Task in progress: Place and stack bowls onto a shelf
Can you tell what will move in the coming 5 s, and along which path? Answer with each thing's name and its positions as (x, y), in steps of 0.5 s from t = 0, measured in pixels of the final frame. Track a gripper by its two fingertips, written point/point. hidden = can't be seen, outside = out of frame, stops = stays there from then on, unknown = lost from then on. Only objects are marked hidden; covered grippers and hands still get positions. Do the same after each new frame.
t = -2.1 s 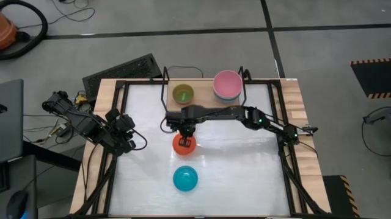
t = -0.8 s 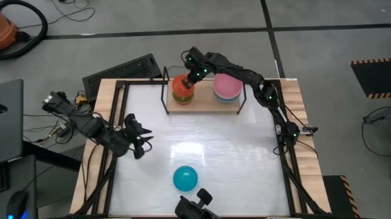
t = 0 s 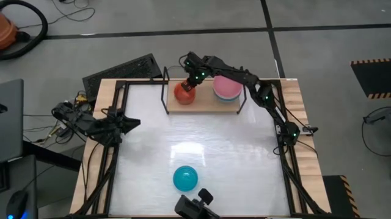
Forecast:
teal bowl: (185, 178) (185, 178) (185, 178) (185, 178) (185, 178) (187, 173) (182, 138) (179, 95) (183, 86) (186, 89) (186, 92)
robot's left gripper: (141, 121)/(141, 123) (141, 121)/(141, 123) (149, 129)/(149, 131) (150, 135)/(150, 137) (150, 141)/(150, 141) (150, 142)/(150, 142) (150, 140)/(150, 140) (150, 143)/(150, 143) (151, 139)/(151, 139) stops
robot's right gripper: (189, 85)/(190, 84) (192, 92)/(195, 89) (189, 146)/(191, 140) (187, 158)/(189, 152) (187, 167)/(187, 161) (186, 170)/(186, 165) (184, 140)/(184, 139) (191, 72)/(191, 72) (189, 80)/(189, 80) (192, 83)/(193, 82) (189, 81)/(192, 78)

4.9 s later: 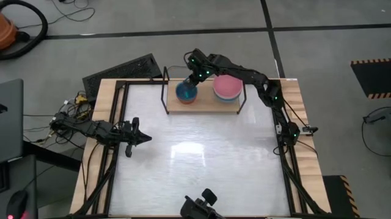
robot's right gripper: (190, 82)/(192, 80) (201, 78)/(205, 74) (245, 107)/(249, 101) (236, 125)/(239, 121) (255, 103)/(258, 99) (252, 110)/(255, 107) (246, 124)/(247, 119) (245, 124)/(247, 119) (247, 118)/(249, 113) stops

